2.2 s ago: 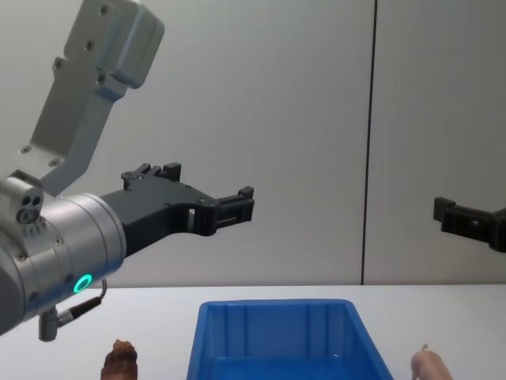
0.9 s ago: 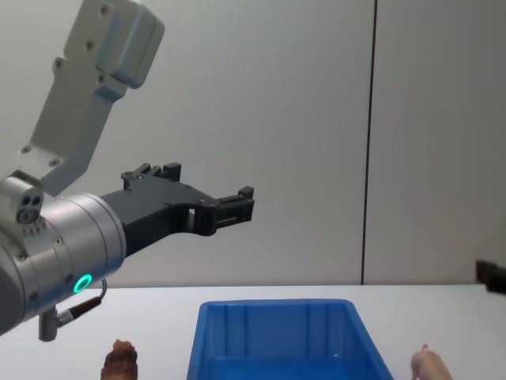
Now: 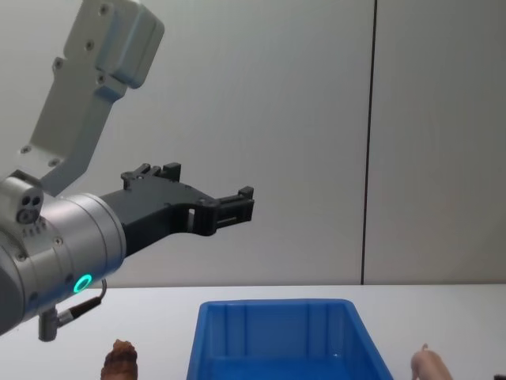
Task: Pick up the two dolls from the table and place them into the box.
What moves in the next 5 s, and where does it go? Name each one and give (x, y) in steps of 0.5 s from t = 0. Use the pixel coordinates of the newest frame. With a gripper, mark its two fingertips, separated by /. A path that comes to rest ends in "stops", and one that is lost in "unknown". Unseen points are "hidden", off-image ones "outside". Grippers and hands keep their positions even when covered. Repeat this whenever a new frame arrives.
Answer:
blue ball: hidden hidden hidden (495, 339) (425, 281) (323, 287) (290, 319) (257, 352) (230, 378) stops
right gripper: (500, 378)/(504, 364) outside outside (478, 343)/(504, 329) (412, 283)/(448, 274) (307, 291)/(345, 279) (335, 305)/(378, 289) (363, 319)/(412, 300) (391, 337)/(445, 314) (414, 367)/(468, 346) (420, 378)/(467, 372)

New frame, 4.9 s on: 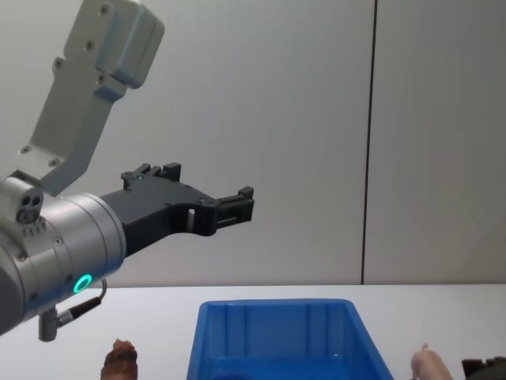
pink toy pig: (432, 371) (432, 371) (429, 357) (398, 303) (358, 304) (319, 350) (296, 378) stops
left gripper: (173, 169)/(247, 195) (173, 169)/(247, 195) (173, 169)/(247, 195) (173, 169)/(247, 195) (173, 169)/(247, 195) (173, 169)/(247, 195) (173, 169)/(247, 195) (167, 174)/(241, 199) (133, 209)/(210, 234) (78, 279)/(158, 303) (61, 336)/(141, 358)
right gripper: (418, 378)/(469, 370) (429, 378)/(458, 378) (427, 377)/(454, 369) (399, 324)/(425, 313) (359, 294)/(393, 279) (320, 290)/(366, 269) (325, 289)/(377, 266) (382, 297)/(434, 273) (405, 299)/(457, 276) (413, 299)/(465, 276) (415, 299)/(467, 276)

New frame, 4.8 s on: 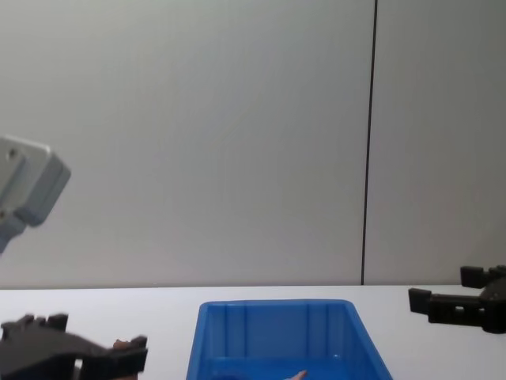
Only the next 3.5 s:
brown toy lion: (119, 369) (119, 369) (119, 369) (138, 337) (156, 305) (175, 272) (246, 334) (311, 364)
left gripper: (59, 321)/(140, 344) (64, 359)/(143, 378) (82, 378)/(153, 378) (105, 347)/(162, 351) (128, 315)/(170, 322) (150, 282)/(179, 293) (213, 264)/(249, 278) (234, 258)/(295, 282)

